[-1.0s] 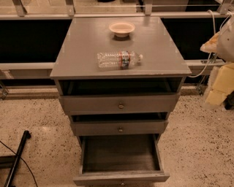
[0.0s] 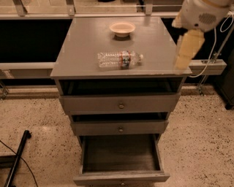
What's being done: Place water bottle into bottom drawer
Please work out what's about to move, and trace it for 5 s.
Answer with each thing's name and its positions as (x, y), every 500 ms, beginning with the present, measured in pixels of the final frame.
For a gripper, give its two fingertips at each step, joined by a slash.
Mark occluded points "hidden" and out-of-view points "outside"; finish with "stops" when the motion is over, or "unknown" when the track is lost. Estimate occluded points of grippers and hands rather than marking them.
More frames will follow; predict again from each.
clear plastic water bottle: (120, 60) (120, 60) (120, 60) (119, 60) (117, 61) (119, 59) (128, 56) (141, 53) (148, 60) (146, 77) (144, 106)
robot gripper with yellow padded fingers: (178, 72)/(173, 25) (149, 58)/(143, 20) (135, 64)/(130, 34) (130, 69)/(126, 45) (124, 69)/(122, 56) (126, 67)/(125, 54) (136, 66)/(135, 49) (150, 64)/(149, 44) (155, 72)/(155, 50) (152, 87)/(152, 68) (150, 116)/(149, 99)

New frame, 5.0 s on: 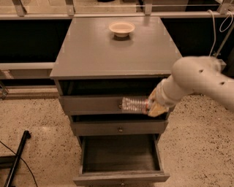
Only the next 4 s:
clear plastic water bottle: (144, 106) (140, 127) (141, 129) (139, 136) (137, 142) (133, 150) (129, 153) (127, 154) (125, 154)
robot gripper with yellow padded fingers: (150, 116)/(149, 99) (146, 134)/(145, 119) (148, 137)/(147, 122) (145, 144)/(145, 130) (141, 150)/(142, 138) (137, 157)/(138, 146) (133, 162)/(135, 151) (131, 164)/(134, 153) (129, 163)/(132, 153)

